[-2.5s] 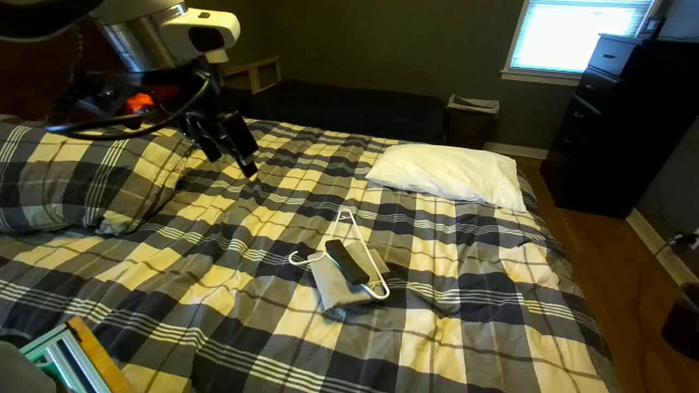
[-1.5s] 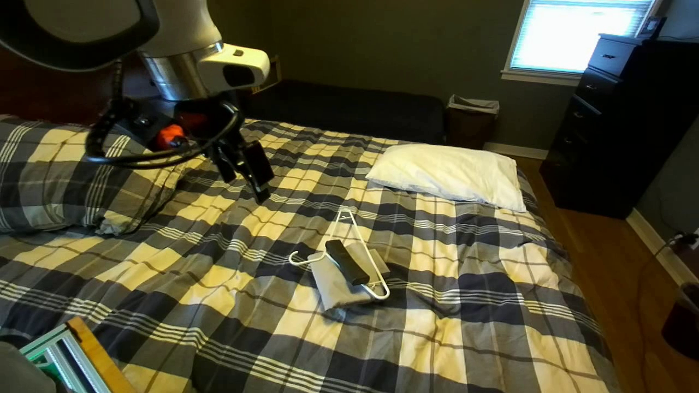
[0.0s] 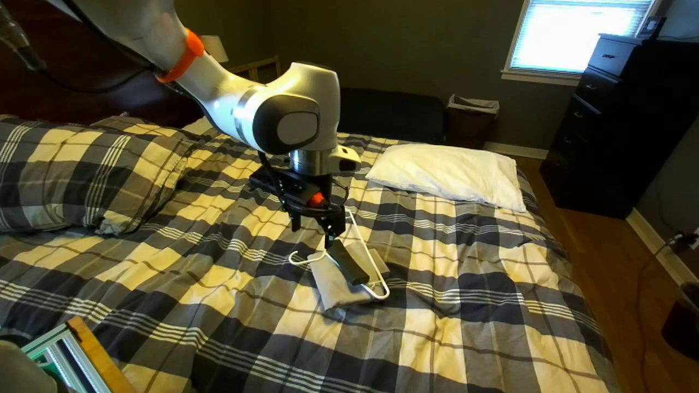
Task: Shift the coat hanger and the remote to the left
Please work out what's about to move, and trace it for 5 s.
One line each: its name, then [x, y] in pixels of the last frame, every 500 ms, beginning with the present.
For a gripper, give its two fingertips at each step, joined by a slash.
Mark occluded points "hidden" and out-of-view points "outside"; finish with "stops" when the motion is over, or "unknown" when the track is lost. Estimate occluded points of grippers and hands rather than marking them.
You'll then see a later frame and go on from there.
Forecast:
black remote control: [347, 262] [347, 262] [347, 262] [347, 262] [347, 262] [347, 262] [347, 262] [347, 262] [342, 257] [323, 235] [280, 229]
gripper: [329, 246]/[299, 231] [337, 226]/[302, 218] [340, 231]/[307, 229] [350, 246]/[319, 247] [356, 254]/[326, 259] [358, 257]/[330, 263] [354, 249]/[329, 254] [355, 255]/[330, 260] [351, 258]/[336, 261] [328, 231]/[312, 235] [270, 226]/[254, 232]

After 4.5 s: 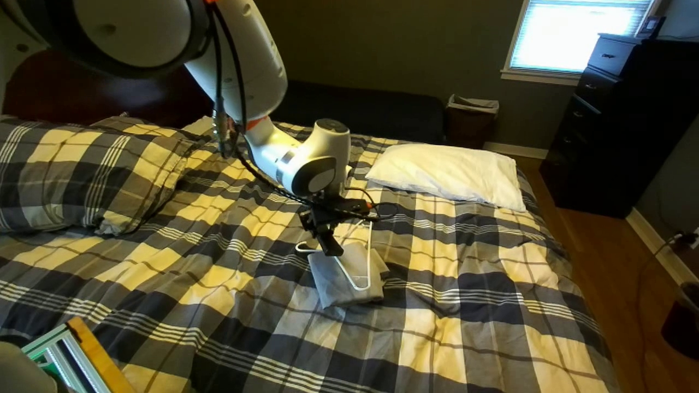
black remote control: [325, 236] [283, 229] [255, 231] [246, 253] [249, 266] stops
white plastic coat hanger: [344, 250] [344, 252] [344, 253] [344, 253] [344, 253] [344, 253] [344, 253] [344, 253] [351, 250] [317, 211] [273, 201]
gripper: [331, 232]/[315, 236] [272, 227]/[256, 233] [269, 224]/[254, 231] [254, 251]/[239, 259] [263, 247]/[236, 260] [319, 233]/[289, 242] [345, 249]/[317, 255] [350, 264]/[334, 267] [342, 266]/[339, 266] [312, 225]/[310, 226] [266, 216]/[264, 217]

